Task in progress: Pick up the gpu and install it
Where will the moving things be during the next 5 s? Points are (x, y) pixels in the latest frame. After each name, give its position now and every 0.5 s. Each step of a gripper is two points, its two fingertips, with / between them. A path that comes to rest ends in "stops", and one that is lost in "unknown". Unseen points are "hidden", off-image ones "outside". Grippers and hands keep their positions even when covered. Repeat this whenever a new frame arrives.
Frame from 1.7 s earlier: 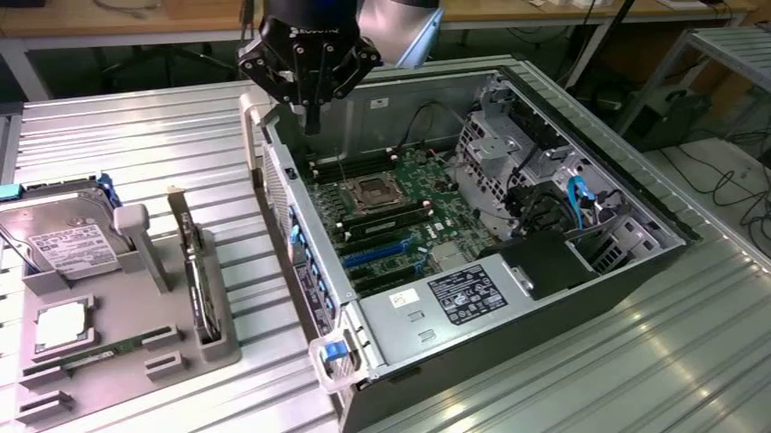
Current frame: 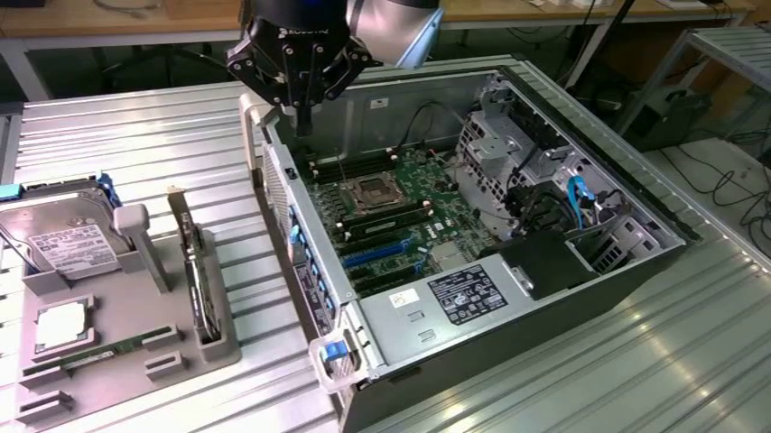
gripper: (303, 131)/(303, 131) (300, 131)/(299, 131) (296, 132)/(296, 132) (292, 133)/(292, 133) (289, 133)/(288, 133) (285, 134)/(284, 134) (281, 134)/(280, 135) (277, 135)/(276, 135) (272, 136)/(271, 136) (267, 137)/(267, 137) (263, 138)/(262, 138)

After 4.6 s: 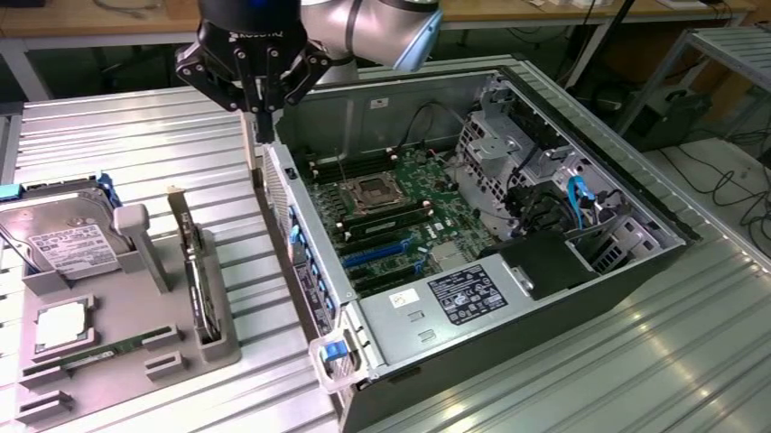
gripper: (266, 137)/(266, 137) (262, 138)/(261, 138) (257, 139)/(256, 139) (252, 140)/(251, 140) (246, 141)/(245, 141) (240, 142)/(240, 142) (235, 143)/(234, 143) (229, 144)/(228, 144) (223, 145)/(223, 146) (218, 147)/(217, 147) (208, 150)/(207, 150)

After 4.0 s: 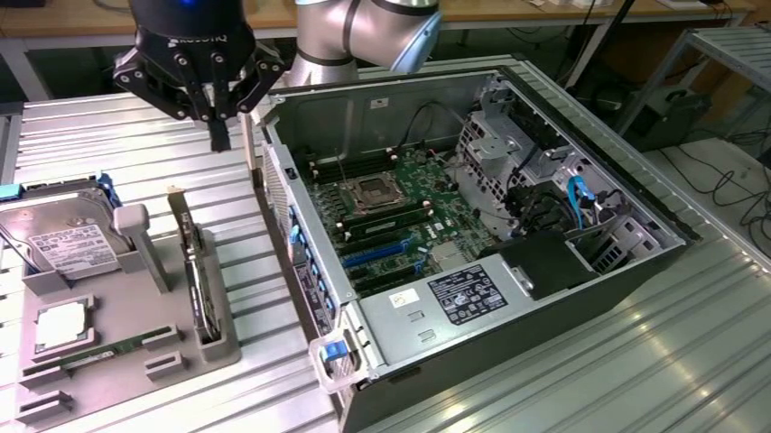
gripper: (223, 145)/(223, 146) (218, 147)/(217, 147) (208, 150)/(207, 150) (198, 153)/(198, 153) (189, 156)/(188, 157) (180, 159)/(179, 159) (170, 162)/(169, 162) (161, 165)/(160, 165) (152, 168)/(151, 168) (150, 175)/(149, 175) (149, 179)/(148, 179)

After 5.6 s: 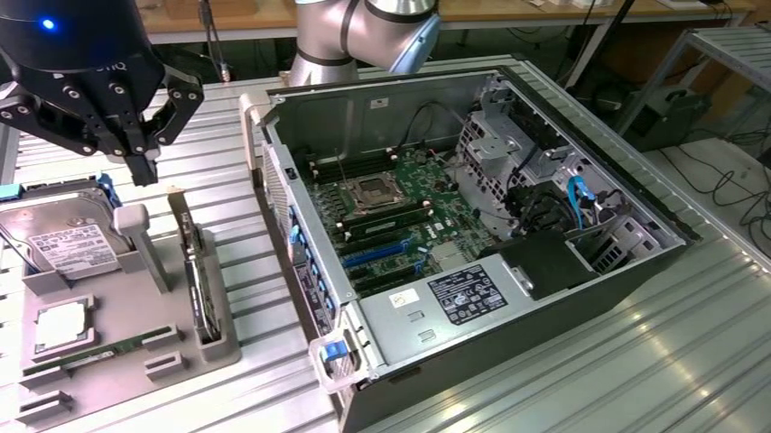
gripper: (149, 179)/(148, 179) (149, 179)/(148, 179) (157, 178)/(140, 181) (173, 174)/(122, 182) (182, 171)/(110, 182) (183, 174)/(112, 187) (184, 176)/(115, 190) (185, 180)/(117, 194) (187, 187)/(120, 200) (190, 197)/(123, 211) (191, 204)/(125, 218)

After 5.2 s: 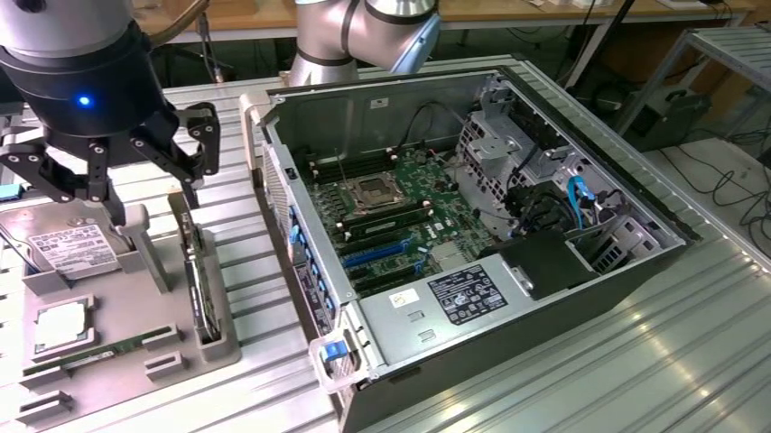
gripper: (192, 205)/(126, 219) (193, 208)/(127, 222) (194, 212)/(129, 226) (195, 217)/(131, 231) (196, 219)/(132, 234) (197, 222)/(133, 236) (197, 223)/(134, 238) stops

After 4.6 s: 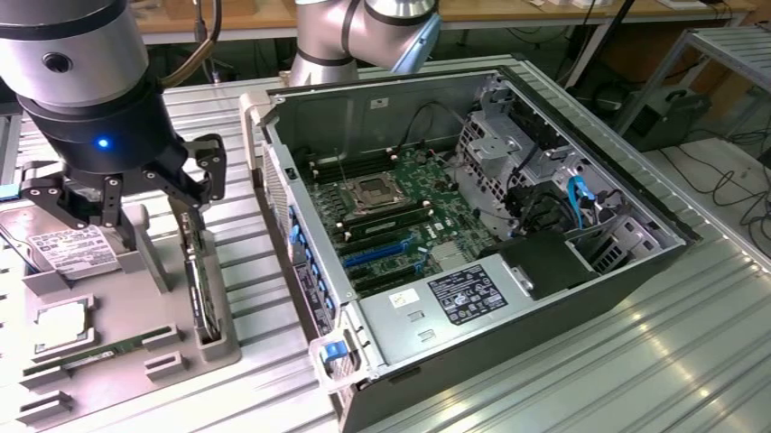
gripper: (198, 226)/(136, 241) (199, 228)/(137, 242) (199, 230)/(138, 244) (201, 234)/(140, 249) (202, 240)/(142, 254) (203, 245)/(145, 259) (205, 250)/(147, 265) stops

